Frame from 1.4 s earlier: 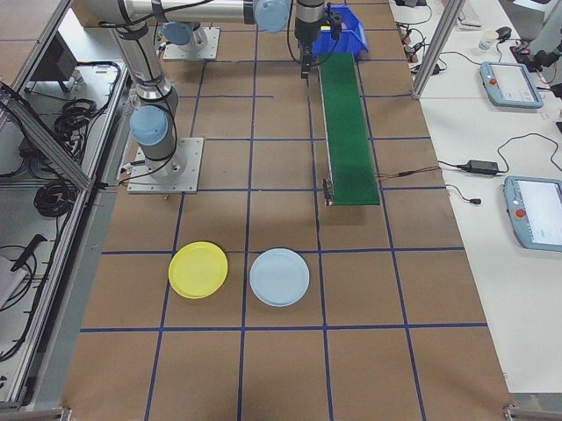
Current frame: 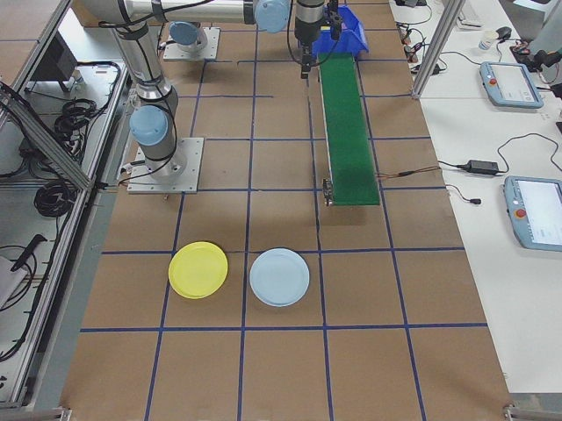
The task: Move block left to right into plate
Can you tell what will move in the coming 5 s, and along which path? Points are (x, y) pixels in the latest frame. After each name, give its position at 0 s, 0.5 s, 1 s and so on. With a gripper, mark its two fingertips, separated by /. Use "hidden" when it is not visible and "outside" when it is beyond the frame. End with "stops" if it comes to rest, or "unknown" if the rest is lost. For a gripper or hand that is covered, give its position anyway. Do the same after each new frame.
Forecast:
yellow block: hidden hidden hidden hidden hidden (331, 9) (334, 8) (340, 26) (339, 45) (334, 53) (335, 59)
right gripper: (334, 18)/(333, 11) (333, 20)/(332, 13) (332, 22)/(332, 15) (332, 23)/(331, 16) (333, 18)/(332, 11) (334, 13)/(333, 6) (335, 9)/(335, 3) (340, 27)/(340, 20) (340, 45)/(340, 37) (336, 50)/(336, 42) (340, 35)/(340, 27)

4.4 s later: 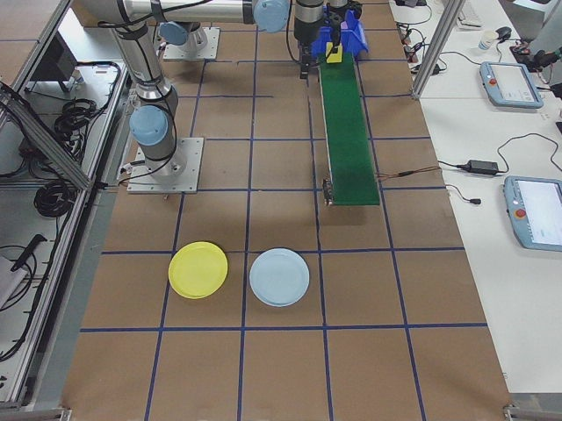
yellow block: (334, 53) (335, 58) (336, 63) (336, 68) (337, 73) (338, 78) (339, 84) (340, 89) (341, 96) (341, 101) (342, 105)
purple block: hidden hidden hidden hidden hidden hidden hidden hidden (344, 14) (342, 27) (339, 44)
left gripper: (304, 79)/(305, 72) (304, 79)/(305, 72) (304, 79)/(305, 72) (304, 79)/(305, 72) (304, 79)/(305, 72) (304, 79)/(305, 72) (304, 79)/(305, 72) (303, 79)/(304, 72) (303, 79)/(304, 72) (307, 85)/(307, 78) (312, 94)/(312, 85)
right gripper: (335, 53)/(335, 44) (340, 38)/(339, 29) (343, 24)/(342, 16) (342, 24)/(341, 16) (342, 24)/(341, 16) (343, 25)/(342, 17) (345, 27)/(344, 19) (346, 28)/(345, 20) (347, 21)/(346, 13) (345, 31)/(345, 23) (343, 47)/(343, 38)

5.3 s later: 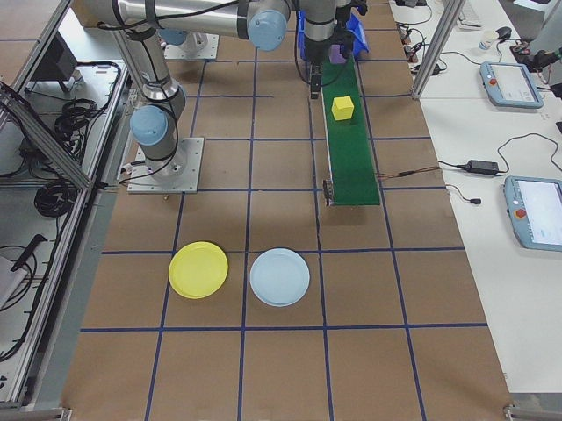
yellow block: (342, 108) (344, 115) (345, 122) (345, 129) (346, 135) (347, 142) (348, 148) (349, 154) (349, 161) (346, 168) (326, 176)
purple block: (337, 54) hidden hidden (334, 73) (335, 76) (336, 81) (336, 87) (337, 92) (338, 98) (339, 103) hidden
left gripper: (314, 99)/(314, 89) (330, 133)/(331, 122) (344, 153)/(344, 141) (358, 171)/(357, 158) (365, 178)/(363, 164) (366, 178)/(365, 165) (364, 175)/(363, 162) (362, 172)/(361, 159) (359, 175)/(357, 162) (353, 179)/(352, 166) (333, 186)/(332, 173)
right gripper: (342, 55)/(342, 46) (339, 43)/(338, 35) (340, 39)/(339, 30) (340, 35)/(340, 27) (339, 29)/(338, 22) (332, 23)/(331, 16) (318, 18)/(318, 11) (305, 14)/(305, 7) stops

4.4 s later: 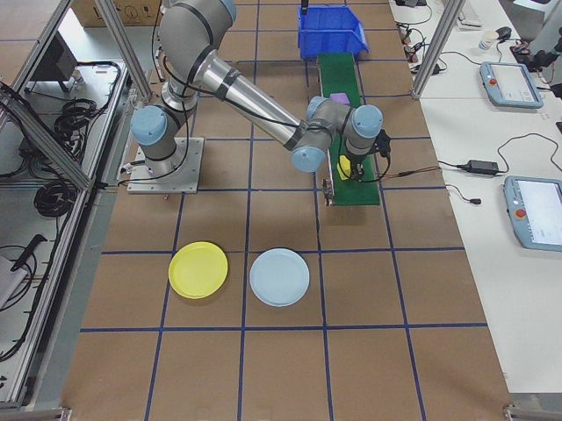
yellow block: (349, 167) (329, 175) (300, 191) (254, 222) (213, 250) (204, 257) (199, 262) (199, 265) stops
purple block: (339, 103) hidden hidden hidden (342, 127) (343, 133) (344, 140) (345, 147) (345, 154) (347, 162) (348, 171)
left gripper: (357, 178)/(355, 165) (336, 185)/(335, 172) (306, 200)/(306, 187) (256, 230)/(258, 217) (212, 258)/(215, 245) (203, 266)/(206, 253) (218, 261)/(221, 248) (261, 243)/(263, 228) (304, 224)/(304, 209) (338, 207)/(337, 192) (361, 195)/(359, 180)

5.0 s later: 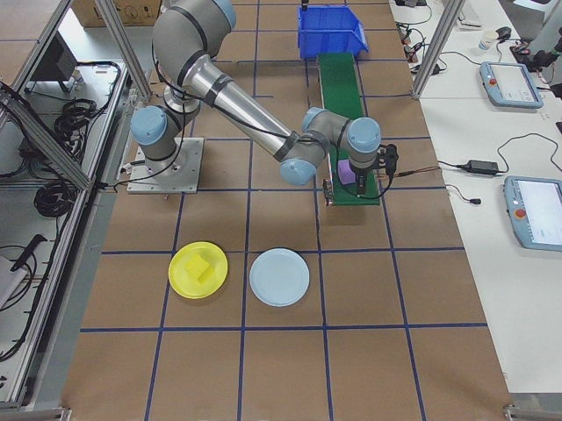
purple block: (348, 171) (346, 175) (344, 178) (334, 188) (316, 204) (298, 220) (287, 241) (280, 256) (276, 260) (273, 265) (270, 268)
left gripper: (361, 195)/(359, 180) (357, 194)/(356, 179) (354, 193)/(352, 179) (342, 200)/(341, 187) (323, 216)/(323, 202) (304, 232)/(304, 218) (292, 252)/(292, 238) (289, 257)/(289, 243) (295, 234)/(296, 221) (301, 211)/(303, 198) (309, 172)/(311, 160)

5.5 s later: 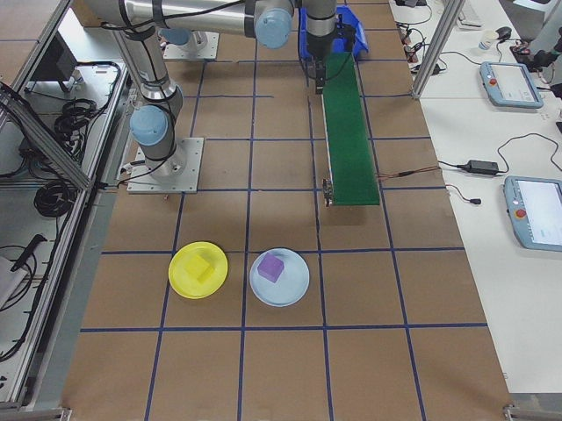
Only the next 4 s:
left gripper: (319, 95)/(320, 85) (317, 85)/(318, 76) (315, 74)/(315, 66) (313, 69)/(314, 62) stops

